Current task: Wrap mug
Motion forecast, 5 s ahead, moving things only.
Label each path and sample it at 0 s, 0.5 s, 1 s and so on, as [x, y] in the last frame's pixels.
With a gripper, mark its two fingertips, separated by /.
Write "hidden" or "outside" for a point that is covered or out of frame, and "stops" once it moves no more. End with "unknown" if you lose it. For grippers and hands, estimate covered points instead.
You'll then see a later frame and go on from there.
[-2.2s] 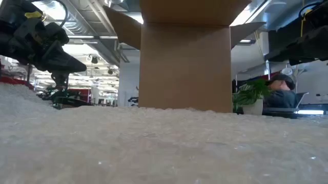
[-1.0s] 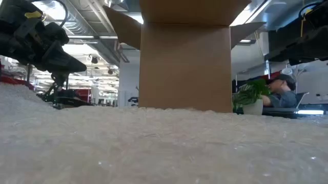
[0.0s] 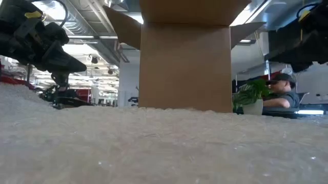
left gripper: [86, 68]/[85, 67] [86, 68]/[85, 67] [85, 68]/[84, 67] [82, 68]/[81, 66] [75, 55]/[76, 49] [71, 41]/[76, 28] [91, 36]/[93, 27] [107, 34]/[107, 30] [107, 35]/[107, 31] [97, 26]/[96, 22] [84, 18]/[83, 15]
right gripper: [268, 60]/[270, 59] [270, 69]/[272, 67] [276, 66]/[280, 65] outside outside outside outside outside outside outside outside

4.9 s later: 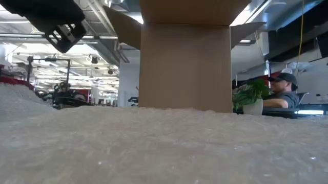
green ceramic mug: hidden hidden hidden hidden hidden hidden hidden hidden hidden [322, 25] [286, 32]
left gripper: [84, 18]/[83, 15] [84, 19]/[83, 15] [85, 19]/[83, 15] [85, 19]/[83, 16] [84, 20]/[83, 16] [85, 21]/[84, 18] [88, 23]/[87, 20] [89, 23]/[88, 20] [86, 27]/[81, 18] [82, 32]/[74, 16] [72, 28]/[64, 12]

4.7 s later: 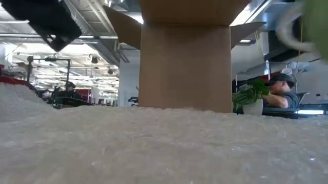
green ceramic mug: [322, 25] [262, 37] [202, 50] [191, 67] [191, 76] stops
left gripper: [80, 34]/[71, 15] [66, 24]/[60, 10] [52, 13]/[49, 6] [46, 8]/[43, 3] [44, 7]/[41, 2] [40, 7]/[37, 2] [35, 7]/[31, 2] [40, 15]/[37, 9] [90, 49]/[90, 45] [117, 66]/[117, 63] [125, 71]/[125, 67]
right gripper: outside outside [190, 18]/[200, 18] [188, 33]/[199, 33] [186, 40]/[204, 40] outside outside outside [317, 78]/[321, 76] outside outside

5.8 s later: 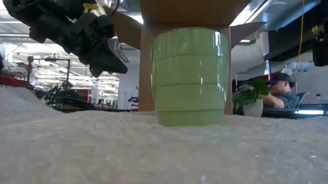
bubble wrap sheet: [169, 144] [169, 144] [172, 143] [176, 141] [180, 139] [189, 128] [197, 118] [190, 108] [182, 103] stops
left gripper: [127, 72]/[126, 68] [123, 68]/[122, 65] [121, 67]/[120, 64] [120, 67]/[120, 64] [120, 67]/[119, 64] [117, 65]/[116, 62] [114, 64]/[113, 60] [108, 62]/[108, 58] [104, 61]/[104, 57] [99, 60]/[98, 56] [98, 58]/[97, 55]
right gripper: outside outside outside outside [314, 62]/[318, 64] [266, 35]/[271, 37] [218, 8]/[223, 10] [160, 10]/[167, 11] [137, 17]/[145, 17] [127, 21]/[141, 22] [128, 14]/[148, 16]

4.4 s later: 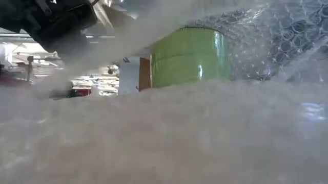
green ceramic mug: [190, 77] [190, 77] [190, 77] [190, 77] [190, 77] [186, 77] [183, 78] stops
bubble wrap sheet: [180, 104] [181, 104] [182, 105] [181, 105] [173, 112] [163, 116] [158, 115] [154, 115] [149, 115] [147, 115] [145, 115]
left gripper: [99, 60]/[99, 56] [98, 59]/[97, 55] [94, 57]/[93, 53] [81, 53]/[81, 49] [62, 40]/[60, 35] [45, 22]/[48, 13] outside outside outside outside [143, 14]/[142, 8]
right gripper: [127, 23]/[139, 23] [128, 16]/[146, 17] outside outside outside [150, 14]/[172, 13] [155, 17]/[175, 15] [164, 21]/[181, 20] [173, 26]/[187, 25] [179, 29]/[191, 27] [182, 31]/[193, 29]

